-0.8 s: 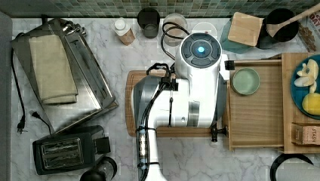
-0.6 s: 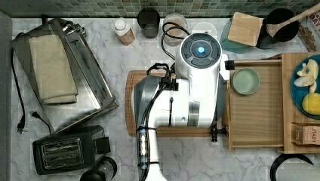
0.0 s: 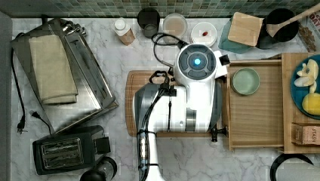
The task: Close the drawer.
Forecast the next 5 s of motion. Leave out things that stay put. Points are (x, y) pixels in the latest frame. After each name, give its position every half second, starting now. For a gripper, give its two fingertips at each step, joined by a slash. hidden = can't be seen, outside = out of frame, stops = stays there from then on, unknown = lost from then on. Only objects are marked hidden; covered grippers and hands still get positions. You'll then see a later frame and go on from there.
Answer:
wooden drawer with black handle: (253, 104) (253, 104) (253, 104) (253, 104) (253, 104) (253, 104) (254, 104) (269, 104) (287, 103) (303, 103) (306, 103)
small green bowl: (246, 81) (246, 81) (246, 81) (246, 81) (246, 81) (246, 81) (246, 81) (261, 80) (270, 80) hidden hidden
gripper: (190, 83)/(185, 81) (188, 90)/(184, 90) (185, 87)/(181, 87) (187, 90)/(183, 91) (185, 92)/(181, 93) (192, 96)/(188, 96) (210, 101)/(206, 101) (224, 102)/(220, 102) (245, 101)/(241, 102) (263, 99)/(259, 100) (263, 98)/(258, 99)

